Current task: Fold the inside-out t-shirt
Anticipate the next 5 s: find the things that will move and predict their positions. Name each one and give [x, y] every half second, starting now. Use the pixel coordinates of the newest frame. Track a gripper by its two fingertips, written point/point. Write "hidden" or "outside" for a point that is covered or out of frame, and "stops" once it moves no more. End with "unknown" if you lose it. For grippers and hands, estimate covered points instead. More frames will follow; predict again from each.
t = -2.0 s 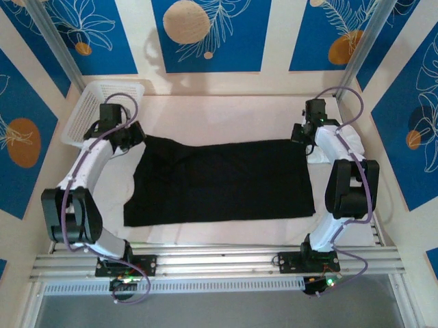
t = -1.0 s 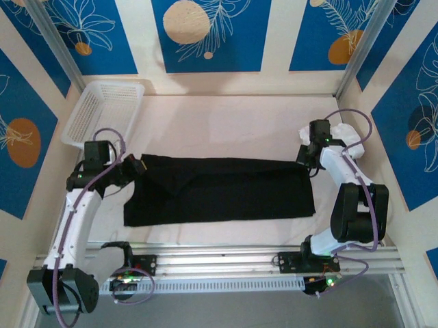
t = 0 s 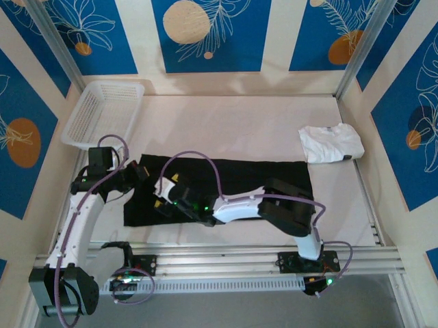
black t-shirt with floral print: [219, 190] [219, 190] [219, 190] [219, 190] [219, 190] [220, 190] [216, 189] [176, 182] [180, 184] [188, 185] [188, 185]
robot's left gripper: [147, 174]/[147, 174] [147, 174]/[147, 174] [143, 182]/[143, 182] [129, 196]/[144, 184] [132, 190]/[153, 179] [152, 185]/[157, 183] [156, 180]/[157, 180] [111, 154]/[111, 154] [178, 160]/[181, 160] [193, 170]/[211, 169] [175, 191]/[191, 189]
robot's right gripper: [160, 199]/[173, 179] [168, 182]/[179, 171] [182, 188]/[182, 188] [189, 218]/[193, 205] [189, 194]/[197, 185] [199, 190]/[208, 183] [209, 180]/[219, 174] [235, 169]/[245, 166] [243, 166]/[254, 165] [241, 172]/[254, 171] [208, 164]/[218, 164]

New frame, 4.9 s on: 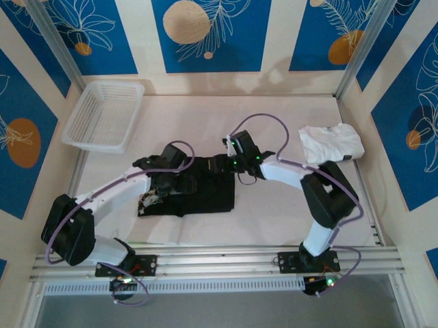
black t-shirt with floral print: [188, 185] [188, 185] [196, 180] [196, 180] [198, 180] [199, 181] [199, 182] [199, 181] [202, 179] [205, 178] [207, 175]
robot's left gripper: [174, 190]/[191, 188] [193, 199]/[199, 198] [222, 202]/[227, 203] [190, 173]/[204, 173] [207, 174]/[207, 174] [238, 198]/[246, 204] [189, 161]/[202, 161] [181, 175]/[194, 173] [173, 185]/[187, 183] [173, 162]/[189, 158] [167, 163]/[181, 158]
robot's right gripper: [211, 165]/[223, 164] [213, 160]/[213, 160] [222, 147]/[227, 148] [230, 155]/[240, 155] [233, 162]/[243, 162] [255, 160]/[265, 162] [231, 164]/[241, 164] [219, 154]/[220, 154] [236, 145]/[240, 145] [240, 162]/[250, 162] [233, 183]/[243, 184]

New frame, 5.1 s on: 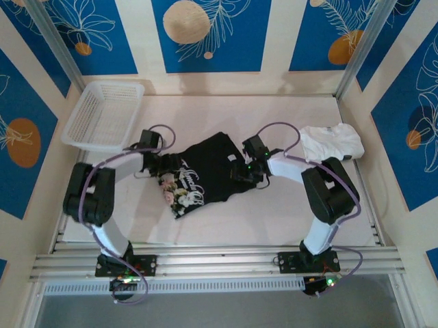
black t-shirt with floral print: [208, 175] [211, 181] [211, 181] [211, 181] [211, 180] [211, 163] [213, 136] [215, 138] [214, 170] [214, 168] [222, 164]
robot's left gripper: [165, 170]/[179, 165] [176, 191]/[194, 189] [171, 152]/[188, 147] [178, 152]/[188, 149] [190, 152]/[191, 152] [187, 142]/[187, 141] [187, 81]/[188, 81] [190, 134]/[191, 133] [191, 157]/[191, 157] [174, 162]/[183, 160] [175, 172]/[182, 170]
robot's right gripper: [235, 176]/[245, 178] [224, 146]/[237, 146] [231, 149]/[247, 150] [227, 149]/[238, 150] [229, 150]/[230, 150] [233, 131]/[233, 131] [238, 79]/[239, 79] [239, 132]/[240, 132] [238, 158]/[239, 158] [235, 155]/[246, 156] [230, 163]/[244, 166]

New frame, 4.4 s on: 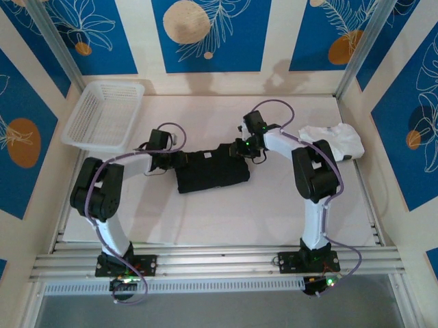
black t-shirt with floral print: [212, 169] [221, 164] [229, 160] [249, 153] [291, 142] [310, 135] [320, 134] [328, 138] [335, 141] stops
robot's left gripper: [178, 161]/[184, 160] [173, 171]/[183, 169] [180, 171]/[182, 170] [171, 163]/[183, 159] [173, 165]/[185, 161] [177, 166]/[188, 161] [180, 164]/[192, 160] [180, 165]/[192, 161] [148, 153]/[171, 149] [119, 161]/[144, 158] [127, 158]/[151, 158]
robot's right gripper: [233, 153]/[241, 154] [231, 163]/[246, 165] [228, 165]/[230, 166] [266, 144]/[268, 143] [304, 131]/[306, 130] [319, 121]/[322, 121] [347, 120]/[349, 120] [345, 125]/[364, 121] [284, 136]/[310, 134] [274, 156]/[298, 155] [280, 153]/[303, 154]

